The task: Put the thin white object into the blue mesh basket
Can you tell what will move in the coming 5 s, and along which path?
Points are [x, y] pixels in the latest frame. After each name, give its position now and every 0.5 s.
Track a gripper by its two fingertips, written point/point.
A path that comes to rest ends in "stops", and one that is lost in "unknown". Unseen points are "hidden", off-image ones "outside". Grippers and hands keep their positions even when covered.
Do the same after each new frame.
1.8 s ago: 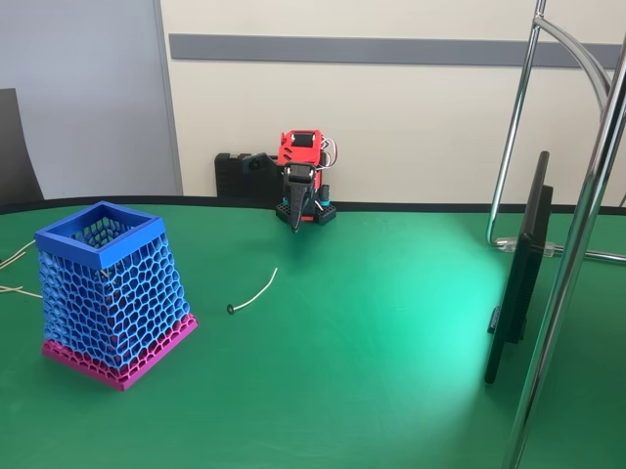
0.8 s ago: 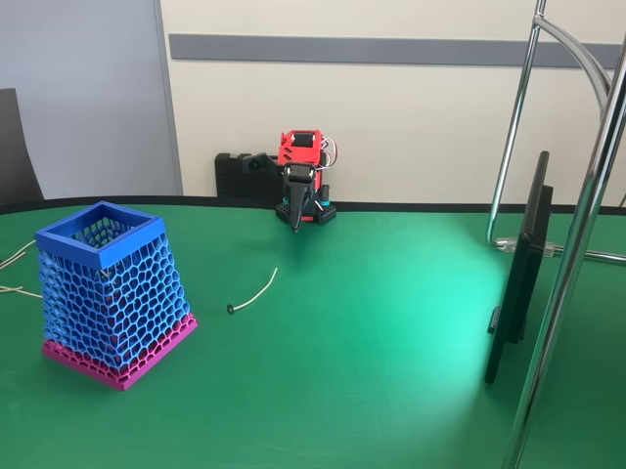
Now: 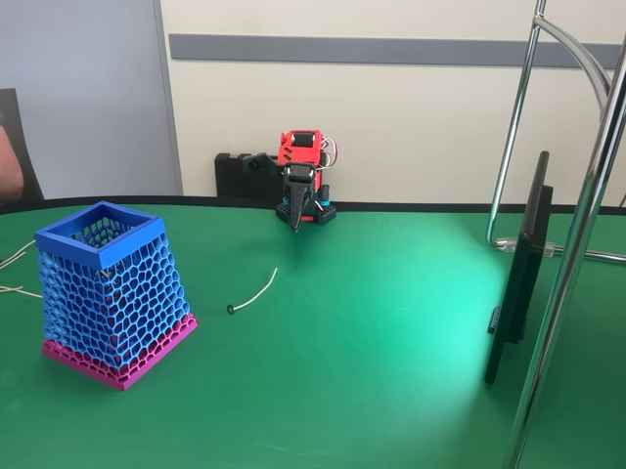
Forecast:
gripper: [294, 234]/[294, 234] [294, 235]/[294, 235] [298, 235]/[298, 235] [298, 220]/[298, 220] [293, 199]/[293, 199] [272, 201]/[272, 201] [249, 215]/[249, 215] [234, 244]/[234, 244] [230, 270]/[233, 271] [231, 282]/[237, 284] [233, 292]/[243, 295]

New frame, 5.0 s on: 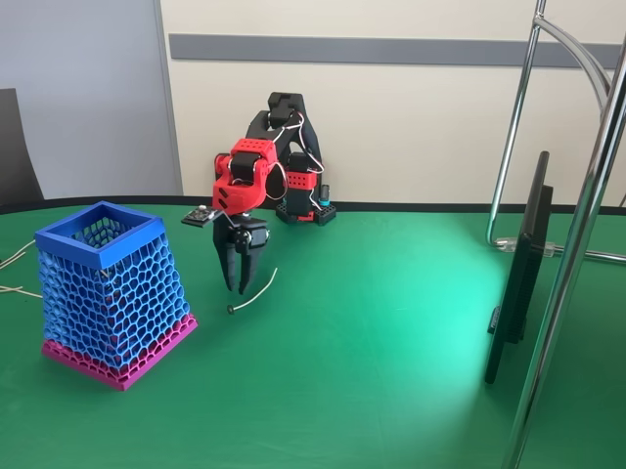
gripper: [232, 292]/[241, 295] [237, 299]/[246, 303] [235, 303]/[244, 307] [234, 304]/[242, 308] [231, 306]/[240, 309] [233, 307]/[242, 310] [232, 308]/[242, 311] [232, 310]/[242, 313] [230, 312]/[239, 314] [227, 310]/[227, 310] [228, 311]/[230, 311]

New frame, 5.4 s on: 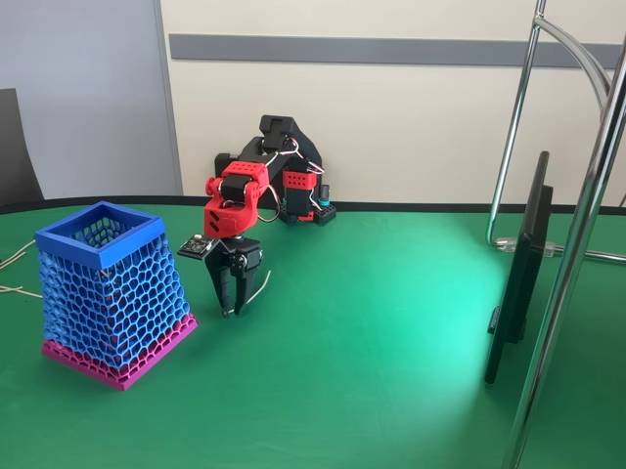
thin white wick with metal tab: [248, 296] [247, 297] [240, 297] [234, 296] stops
gripper: [228, 312]/[238, 315] [226, 314]/[237, 318] [224, 314]/[224, 314] [221, 313]/[221, 313] [226, 307]/[226, 307] [223, 310]/[229, 312] [220, 315]/[227, 317] [215, 316]/[218, 317] [215, 316]/[215, 316] [229, 310]/[229, 310] [232, 315]/[234, 316]

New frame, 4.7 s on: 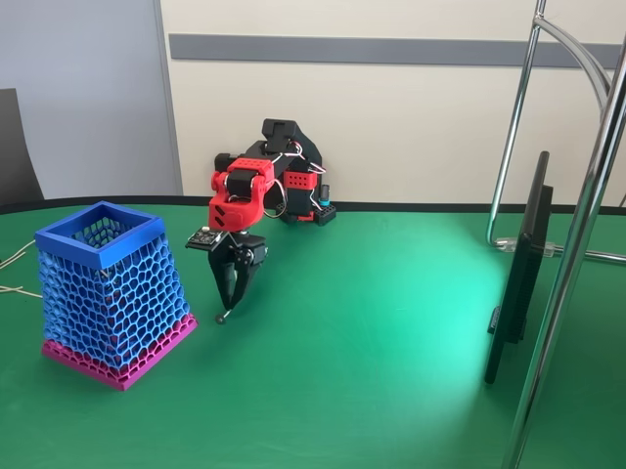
thin white wick with metal tab: [233, 297] [233, 297] [233, 297] [227, 296] [227, 296] [227, 296] [227, 296] [226, 295] [225, 293] [210, 260] [188, 207]
gripper: [231, 310]/[231, 310] [235, 317]/[238, 318] [237, 315]/[244, 317] [225, 313]/[237, 316] [219, 306]/[230, 310] [207, 305]/[221, 309] [209, 311]/[223, 315] [209, 317]/[218, 319] [209, 317]/[210, 317] [237, 293]/[238, 293] [228, 230]/[230, 230]

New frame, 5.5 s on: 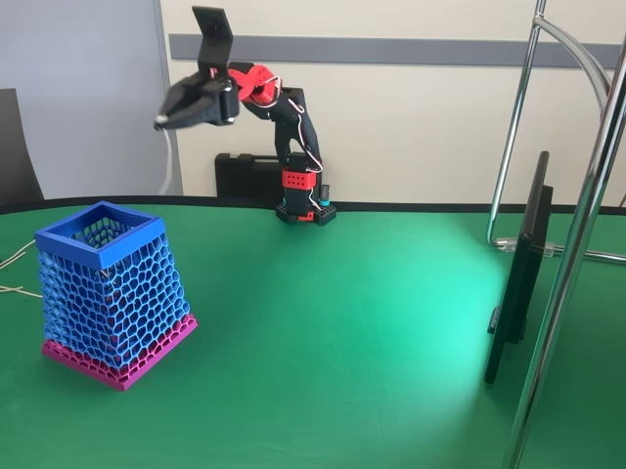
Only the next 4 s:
thin white wick with metal tab: [165, 154] [146, 195] [126, 236] hidden hidden hidden hidden hidden hidden
gripper: [152, 124]/[153, 124] [93, 140]/[94, 141] [122, 234]/[145, 239] [177, 201]/[189, 200] [281, 190]/[281, 190] [295, 220]/[295, 220] [298, 234]/[298, 234] stops

